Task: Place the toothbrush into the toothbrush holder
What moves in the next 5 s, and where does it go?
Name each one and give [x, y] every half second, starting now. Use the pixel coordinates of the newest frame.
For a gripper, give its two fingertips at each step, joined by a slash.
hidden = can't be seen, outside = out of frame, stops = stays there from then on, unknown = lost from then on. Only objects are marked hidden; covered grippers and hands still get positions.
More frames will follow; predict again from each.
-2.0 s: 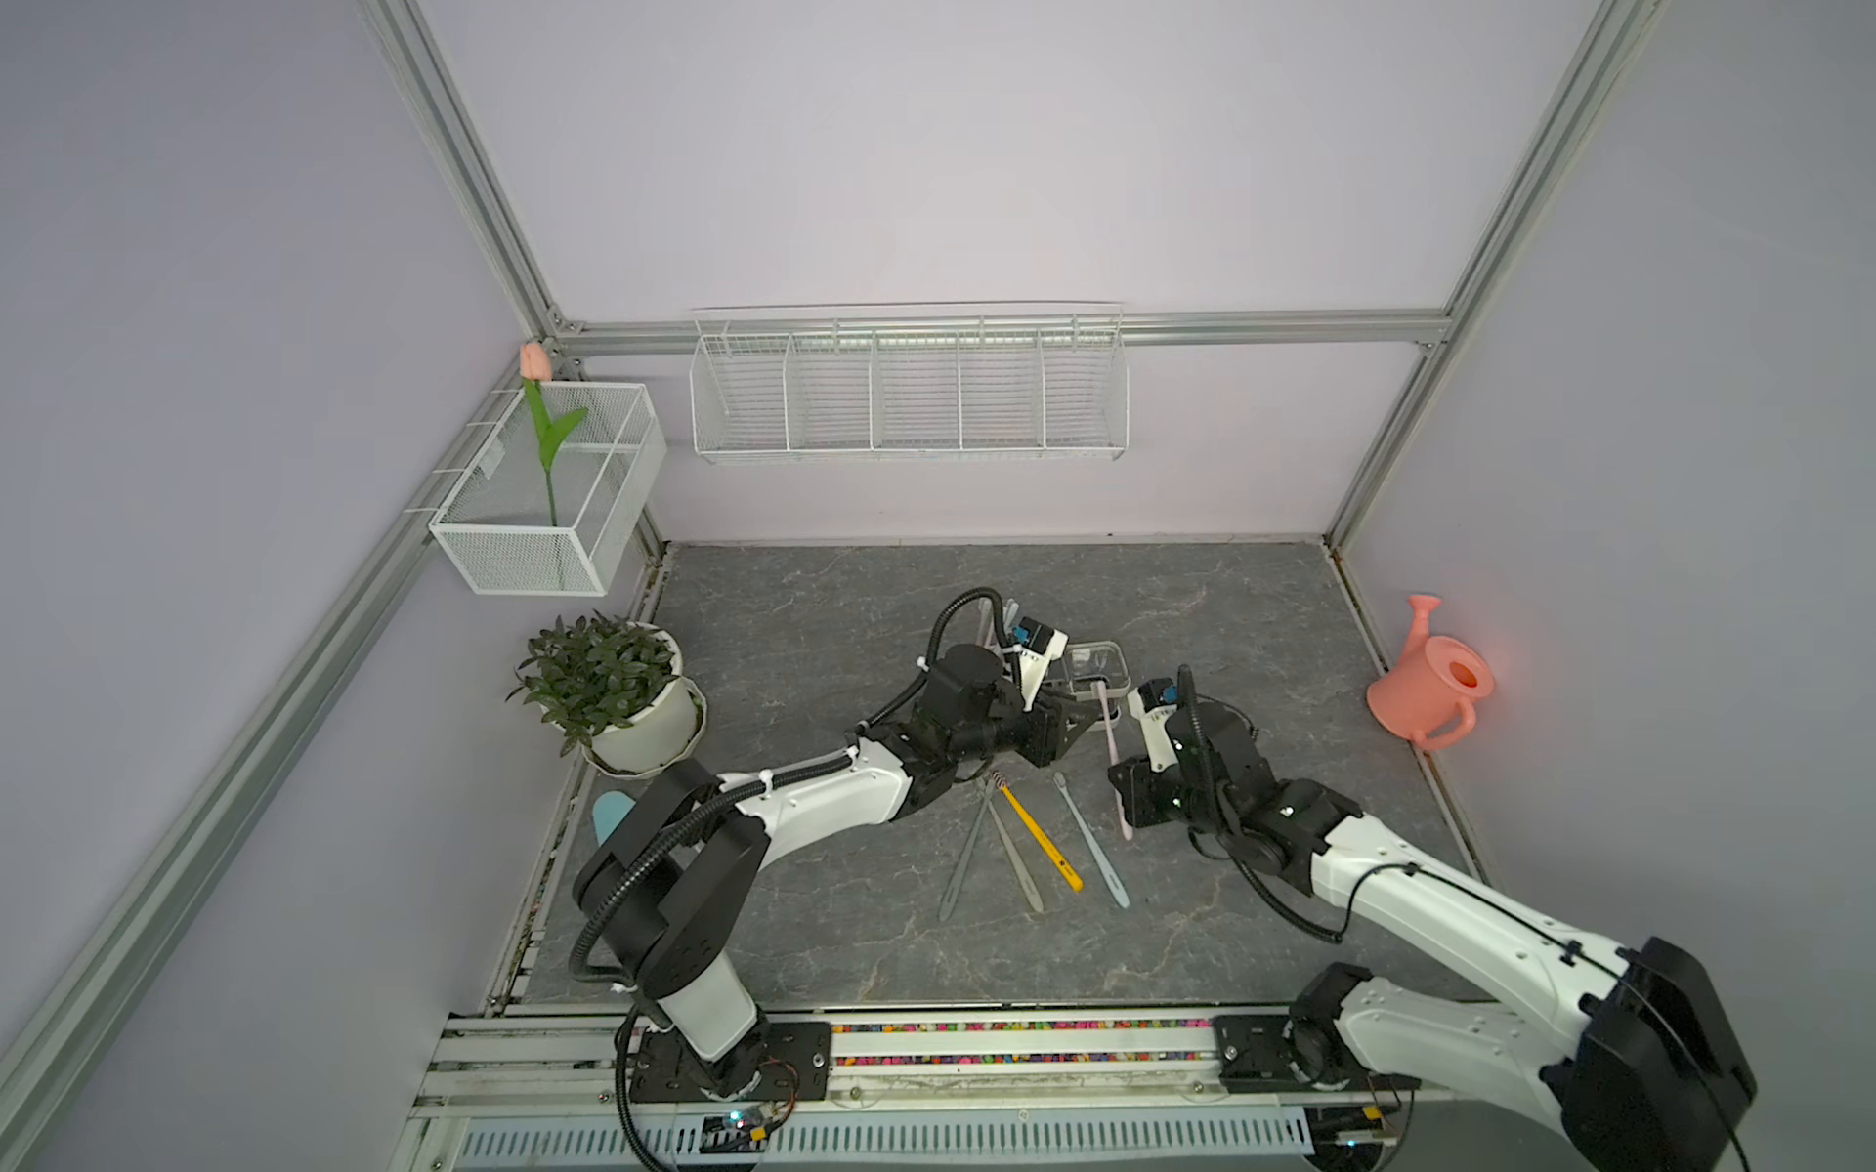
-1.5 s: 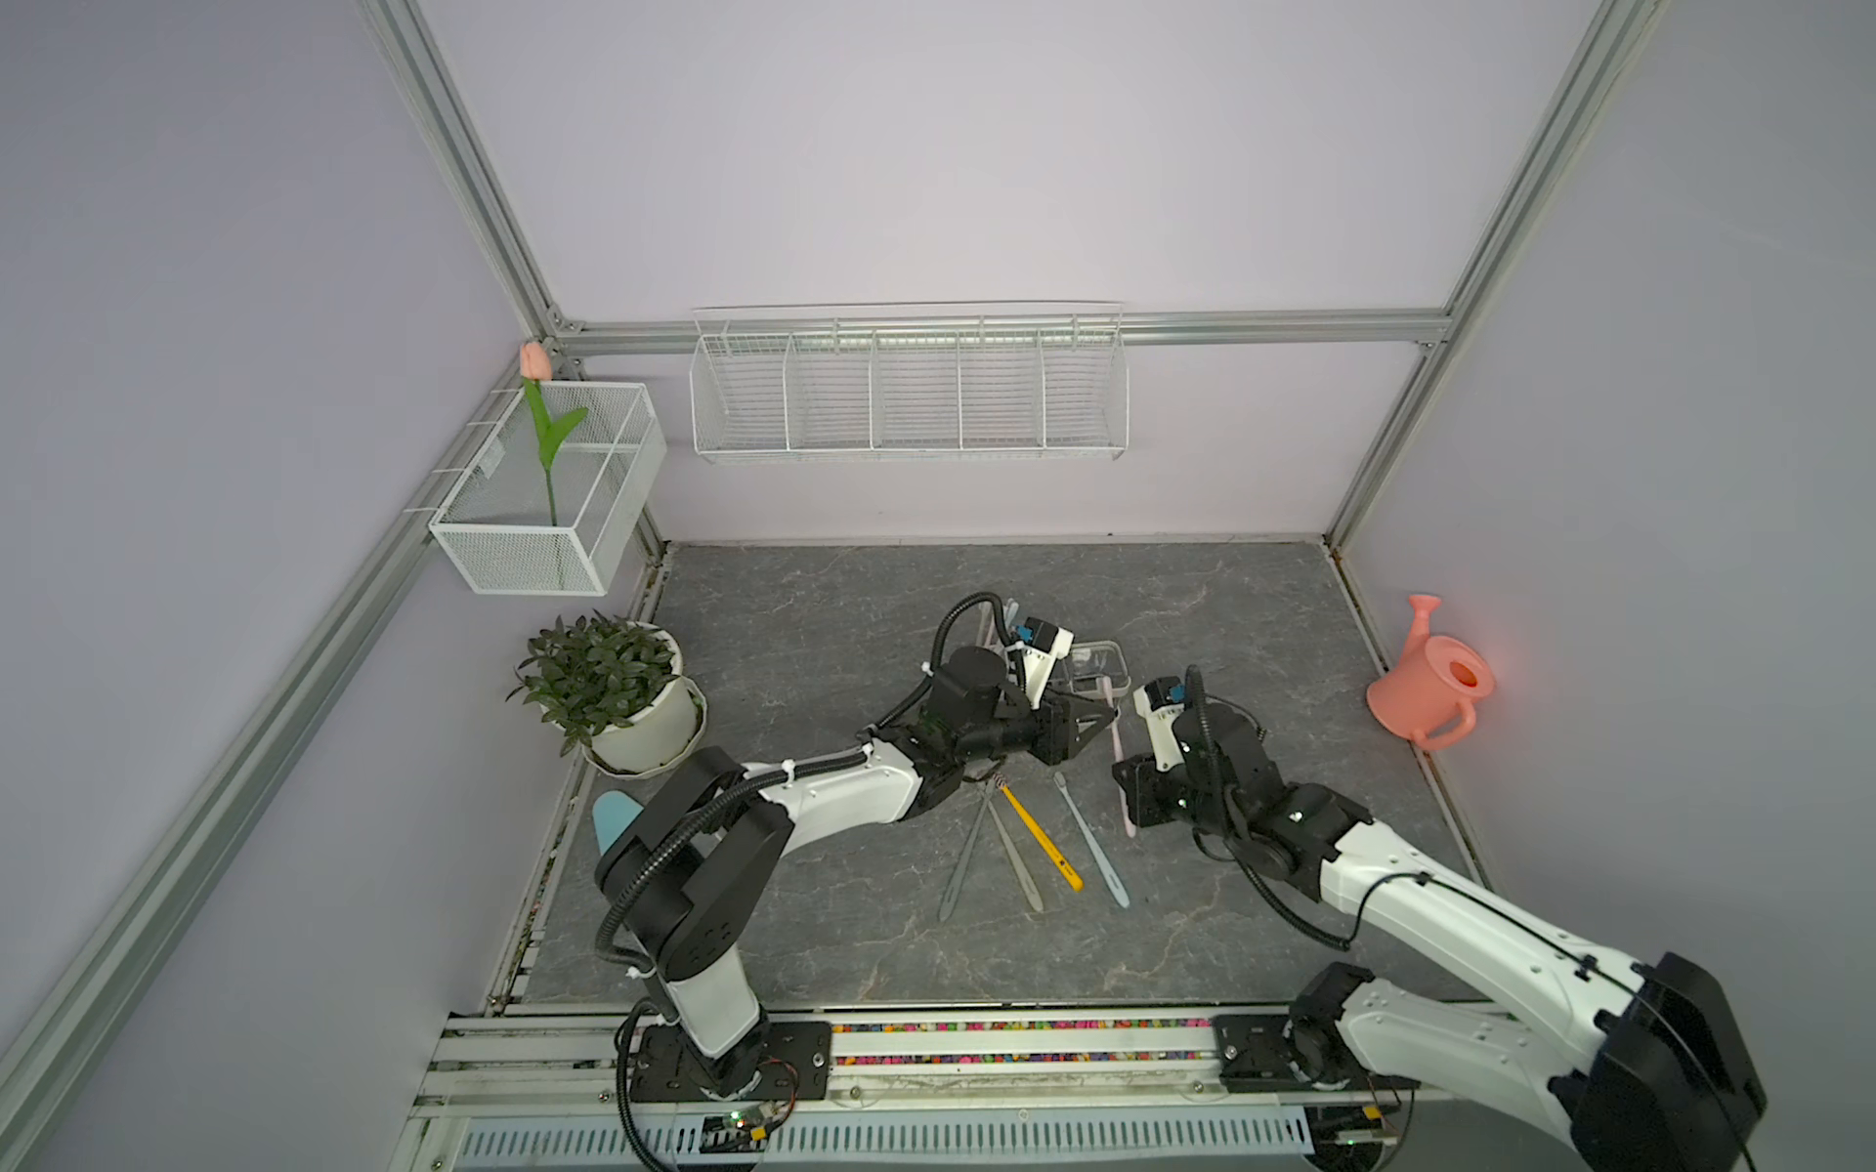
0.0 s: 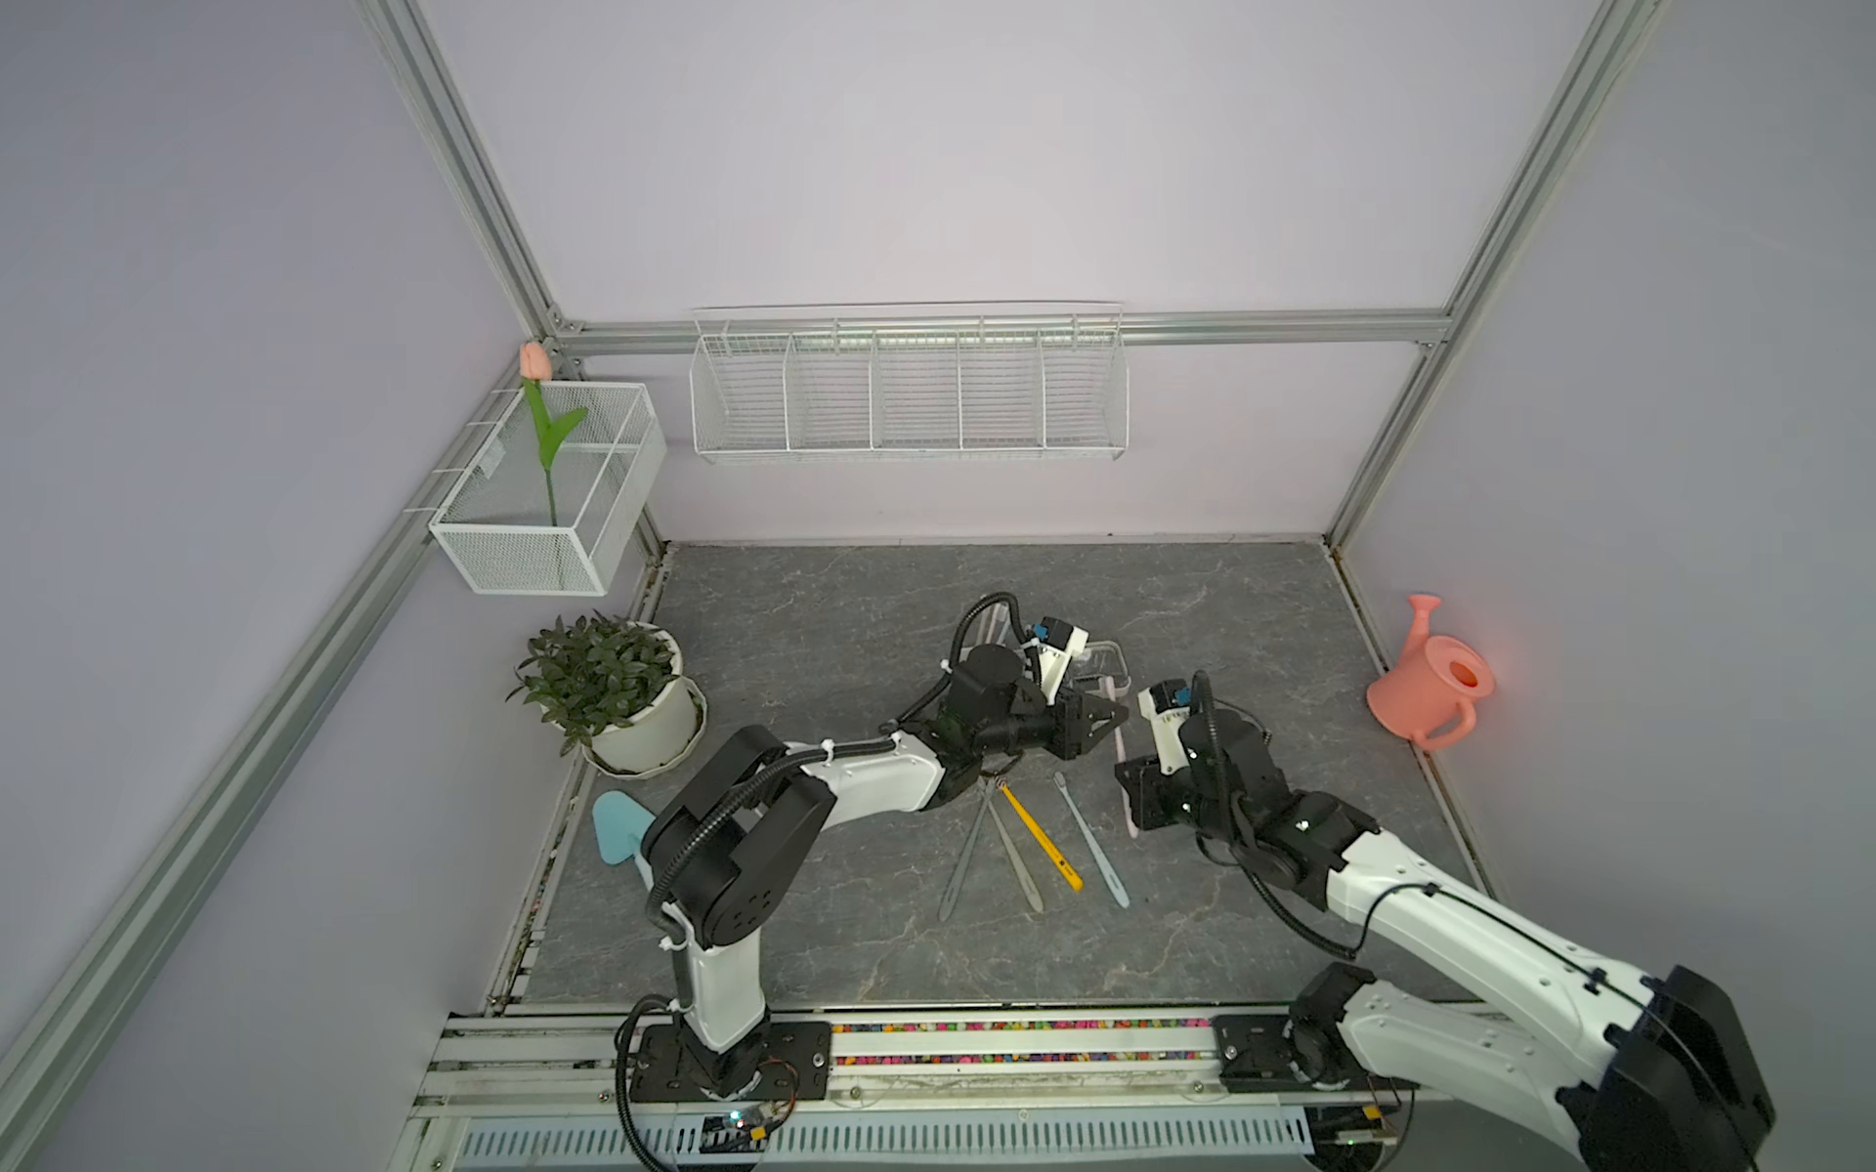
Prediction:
pink toothbrush: [1123, 759] [1123, 755] [1115, 746] [1103, 736] [1095, 728] [1089, 715] [1066, 704] [1026, 700] [980, 697] [935, 694] [922, 673]
left gripper: [1129, 715]/[1120, 697] [1131, 711]/[1124, 699] [1126, 703]/[1120, 694] [1116, 696]/[1110, 687] [1109, 690]/[1103, 681] [1100, 678]/[1094, 669] [1078, 670]/[1072, 661] [1037, 667]/[1030, 659] [987, 663]/[978, 656] [938, 659]/[926, 653] [929, 641]/[917, 635]
right gripper: [1117, 776]/[1123, 765] [1117, 776]/[1123, 763] [1112, 782]/[1114, 763] [1109, 789]/[1105, 765] [1120, 790]/[1113, 764] [1146, 776]/[1139, 749] [1167, 756]/[1162, 726] [1170, 750]/[1167, 718] [1160, 750]/[1157, 718] [1149, 750]/[1146, 718] [1148, 771]/[1145, 738]

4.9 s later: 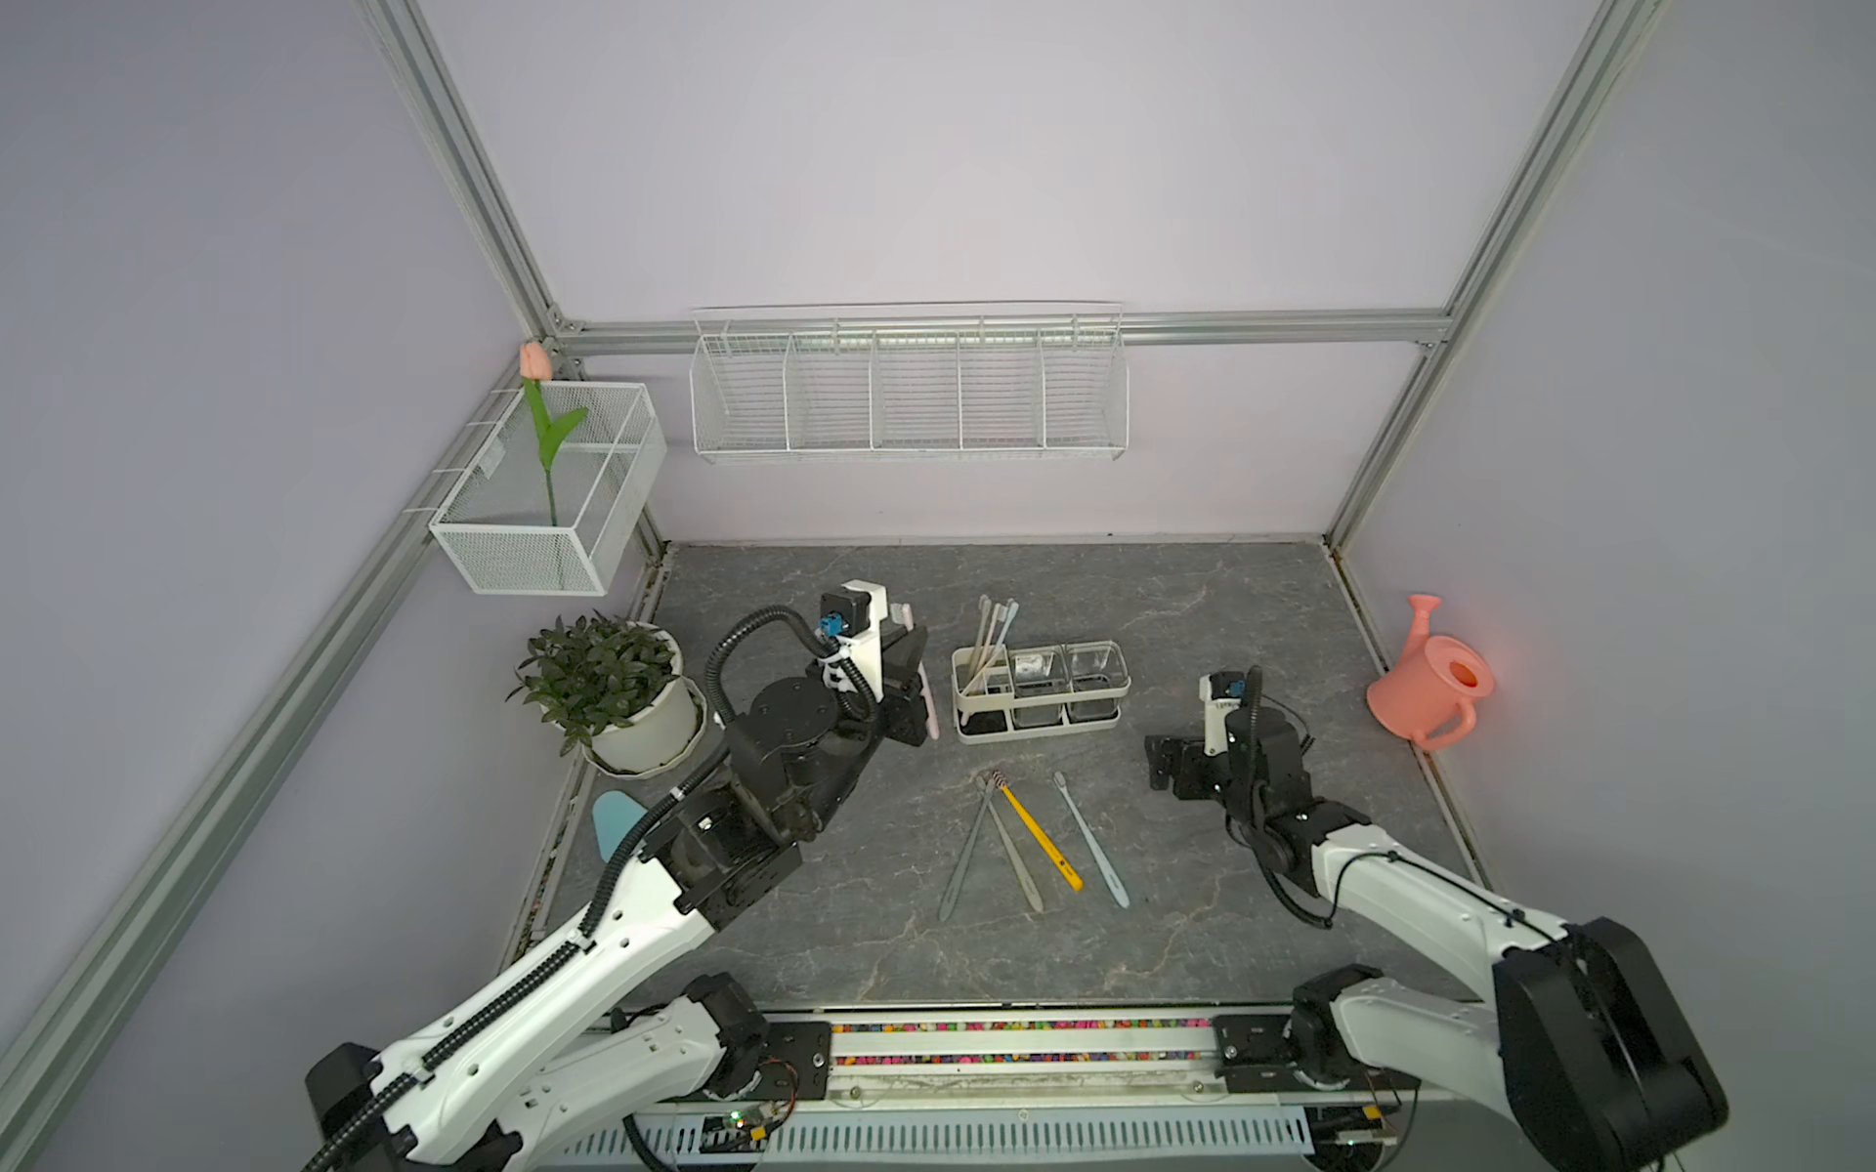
pink toothbrush: [918, 674] [938, 671] [953, 659] [979, 633] [989, 633] [997, 633] [997, 633] [994, 633] [982, 633] stops
left gripper: [923, 636]/[912, 630] [950, 662]/[938, 656] [964, 656]/[953, 650] [994, 633]/[982, 627] [1004, 628]/[992, 622] [1011, 624]/[1000, 618] [1011, 624]/[1000, 618] [1009, 622]/[997, 616] [997, 619]/[985, 613] stops

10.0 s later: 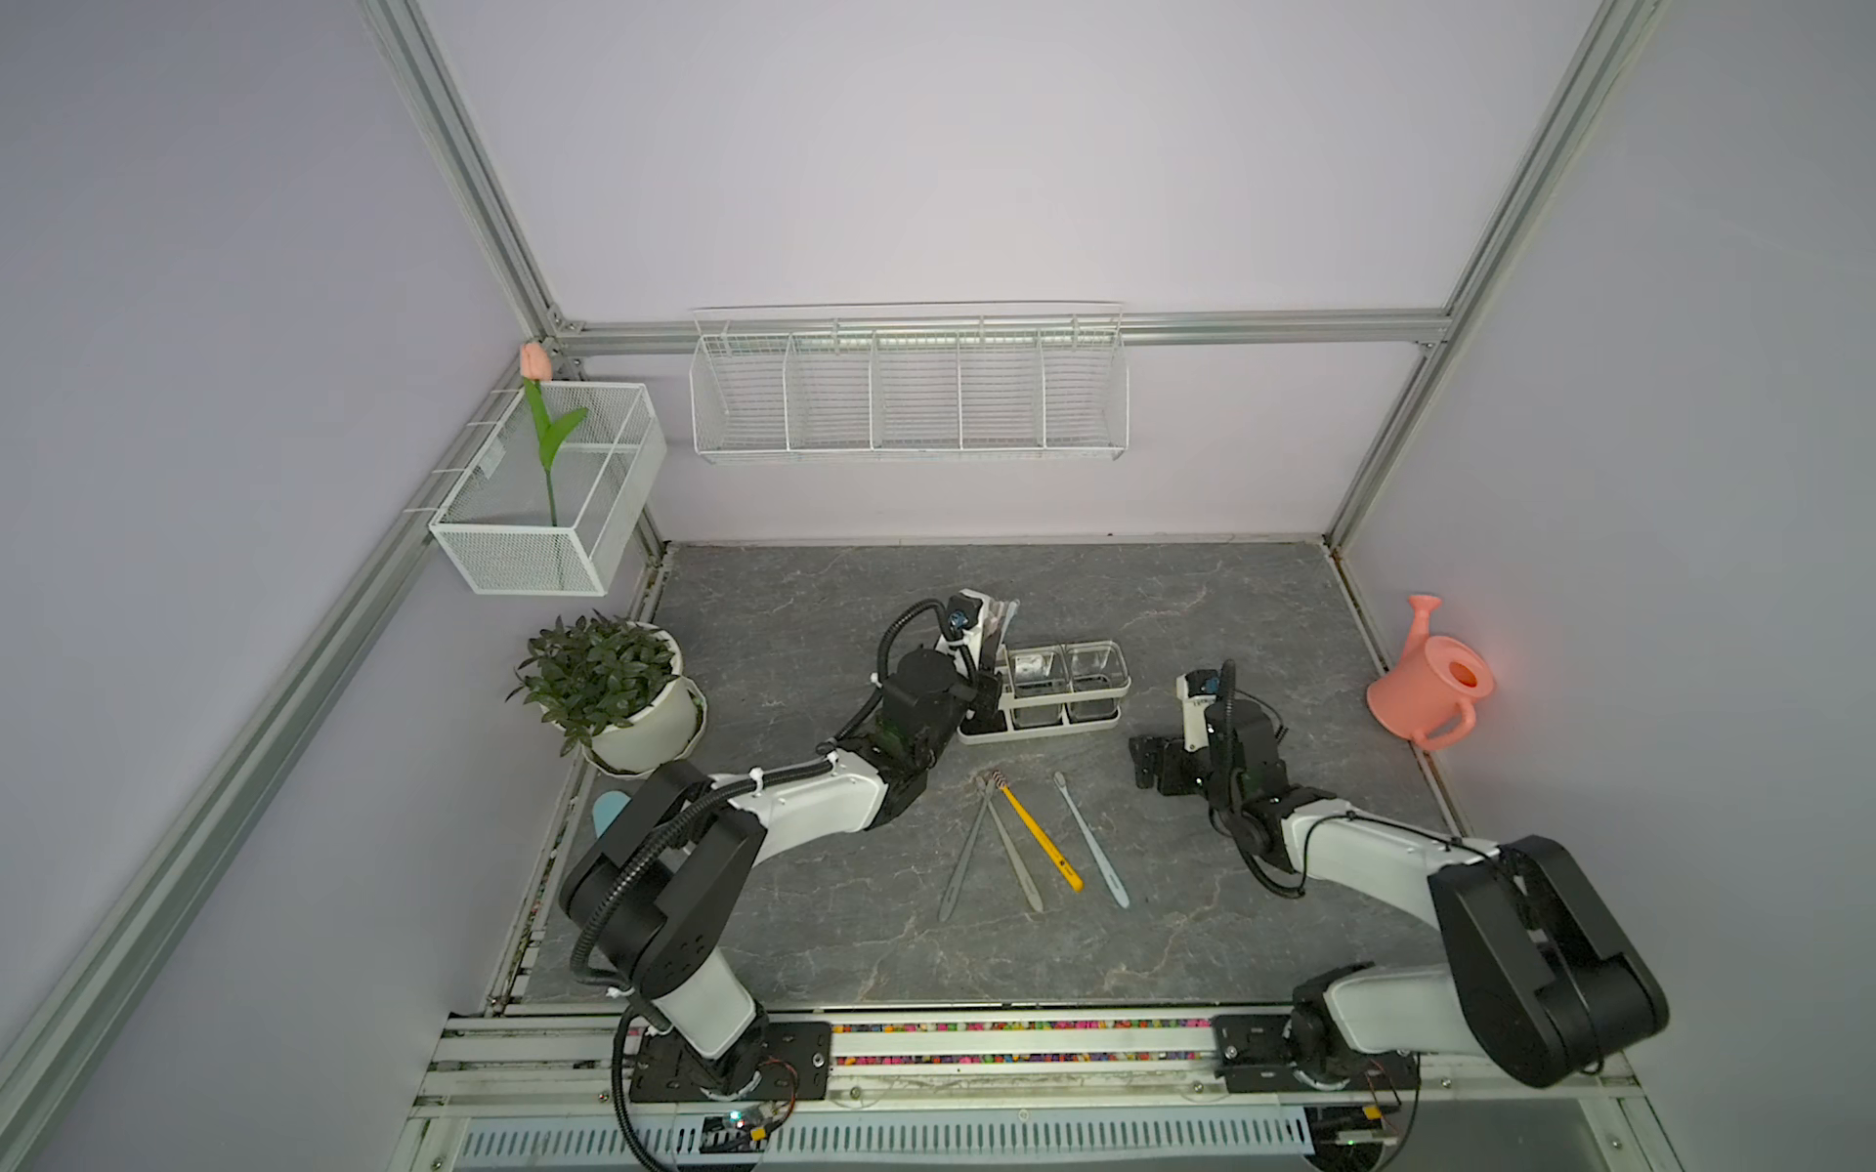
left gripper: [997, 662]/[976, 653] [995, 662]/[975, 653] [994, 662]/[972, 653] [993, 664]/[968, 654] [991, 667]/[963, 656] [991, 675]/[957, 661] [990, 676]/[955, 661] [988, 674]/[953, 660] [991, 671]/[958, 656] [950, 674]/[918, 662] [900, 721]/[873, 706]

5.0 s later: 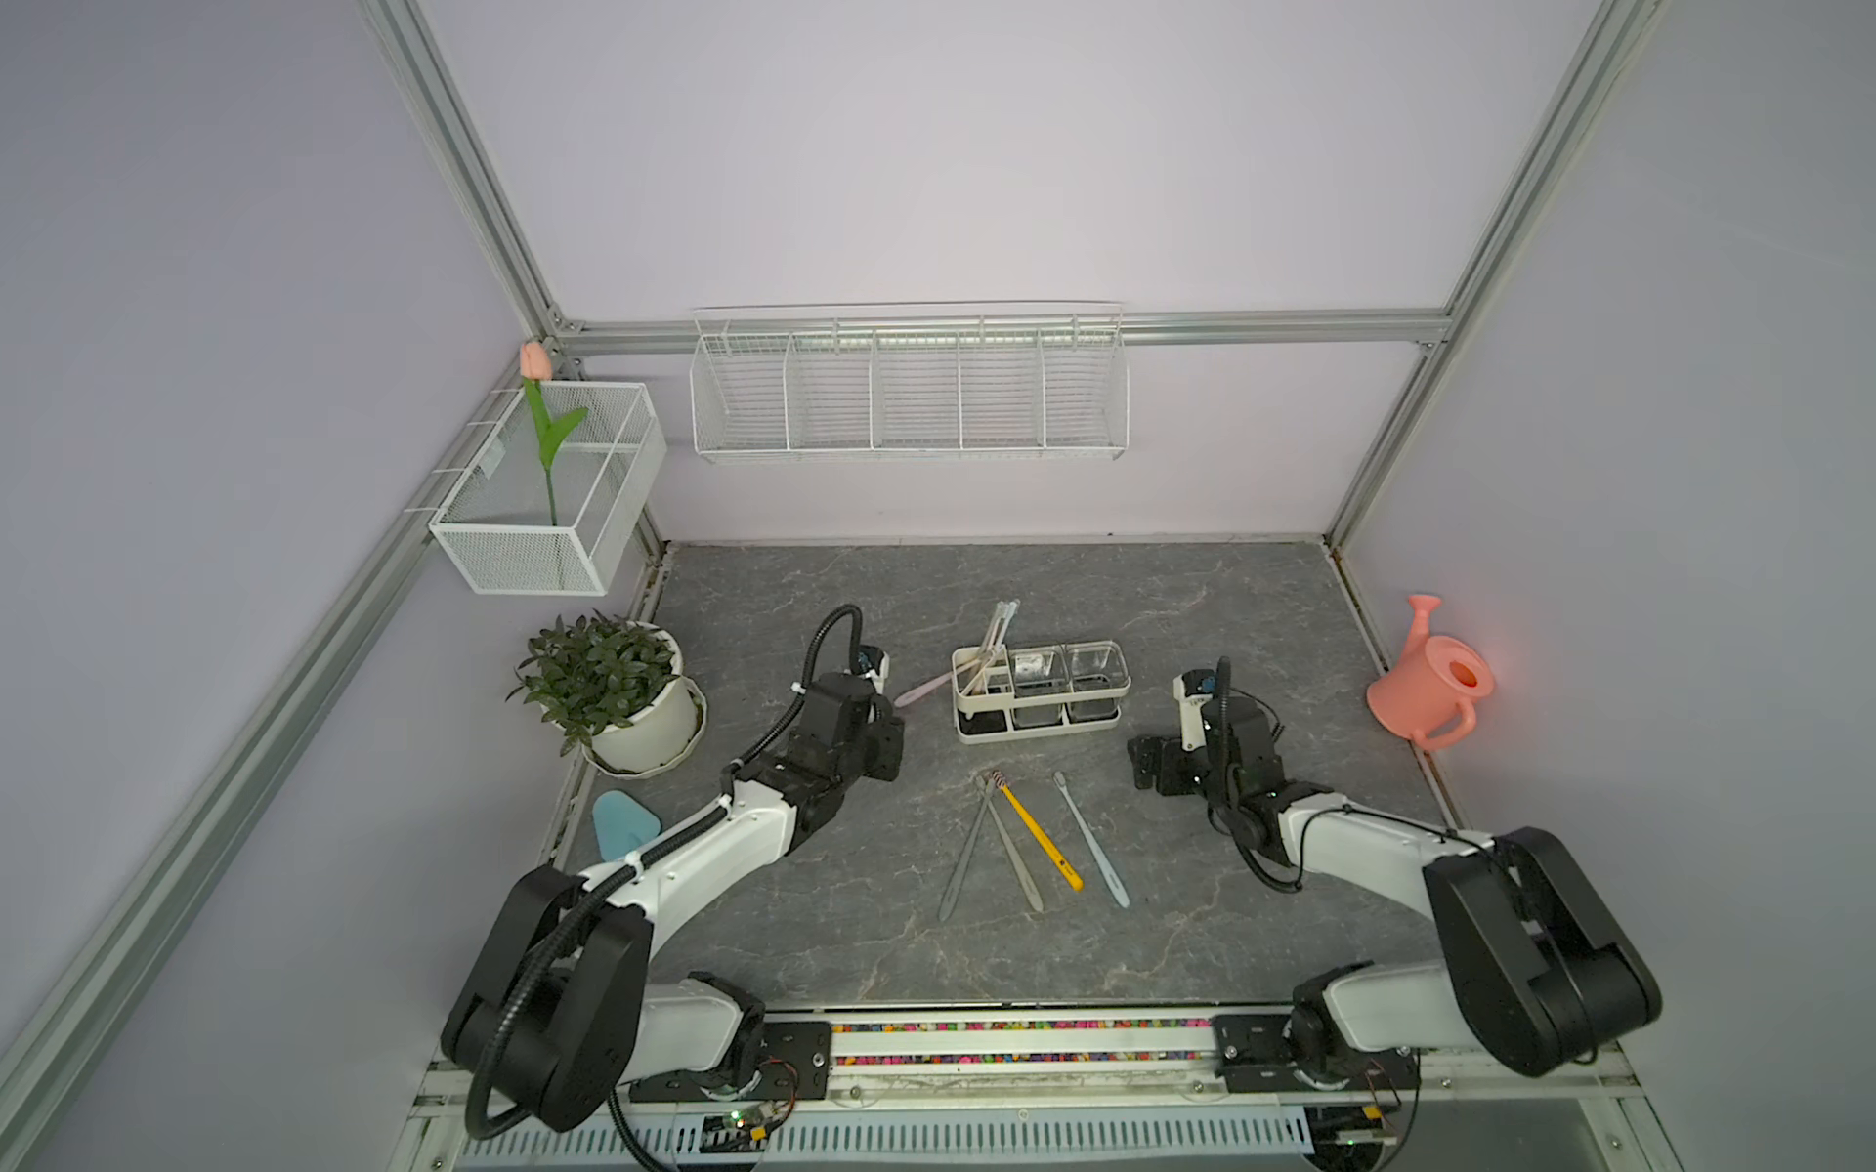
pink toothbrush: [950, 674] [950, 674] [950, 674] [952, 669] [957, 665] [967, 670] [978, 682] [986, 695] [984, 704] [980, 717] [978, 728]
left gripper: [900, 721]/[873, 706] [930, 713]/[906, 695] [946, 690]/[925, 673] [947, 686]/[931, 671] [948, 684]/[936, 672] [959, 694]/[945, 683] [964, 713]/[950, 701] [964, 734]/[950, 722] [961, 747]/[946, 735] [955, 768]/[939, 754] [953, 783]/[934, 769]

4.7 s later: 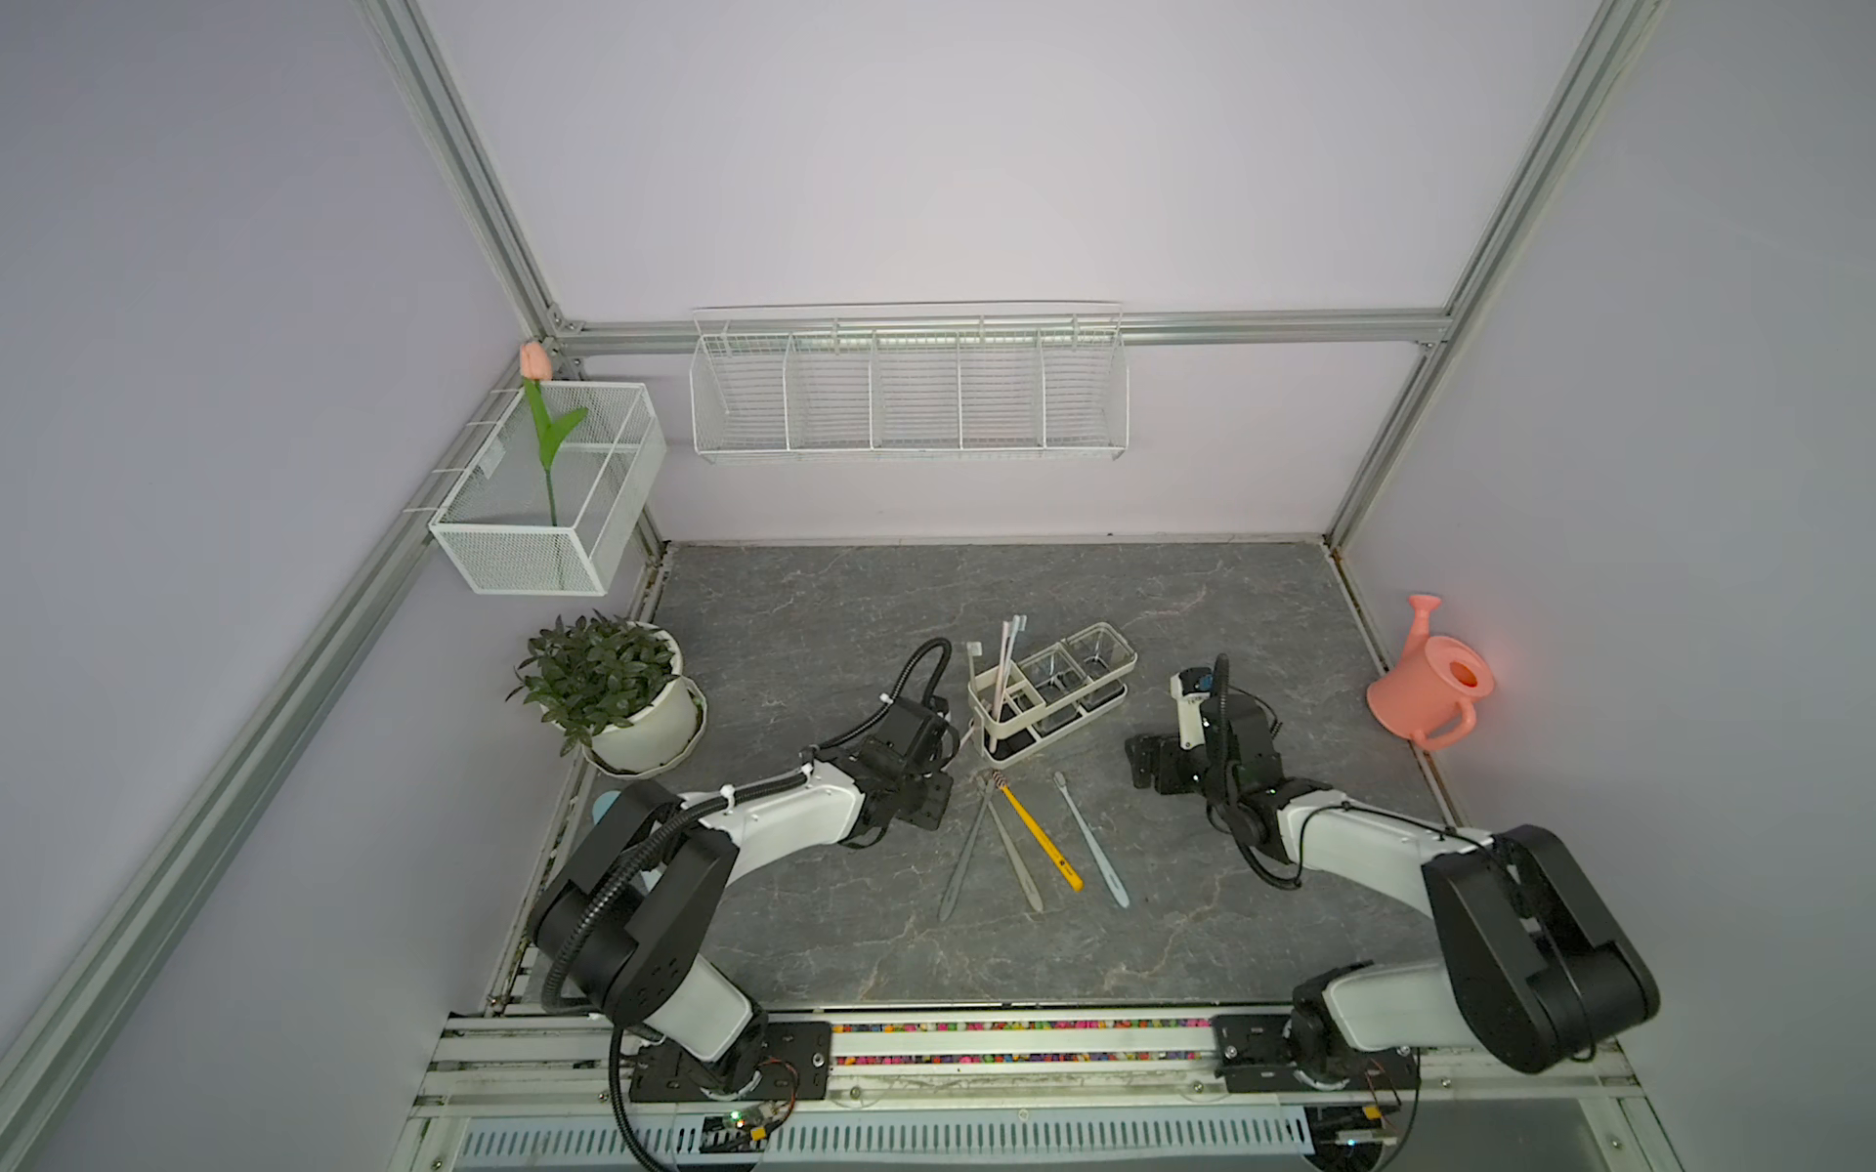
pink toothbrush: [979, 724] [977, 730] [976, 735] [976, 735] [970, 741] [960, 748] [956, 750] [944, 747] [920, 750] [941, 744] [962, 732]
right gripper: [1131, 771]/[1126, 738] [1131, 771]/[1126, 738] [1131, 771]/[1126, 738] [1131, 771]/[1126, 738] [1131, 771]/[1126, 738] [1131, 771]/[1126, 738] [1131, 771]/[1126, 738] [1131, 771]/[1126, 738] [1129, 774]/[1123, 741] [1070, 724]/[1088, 697] [1020, 713]/[1037, 685]

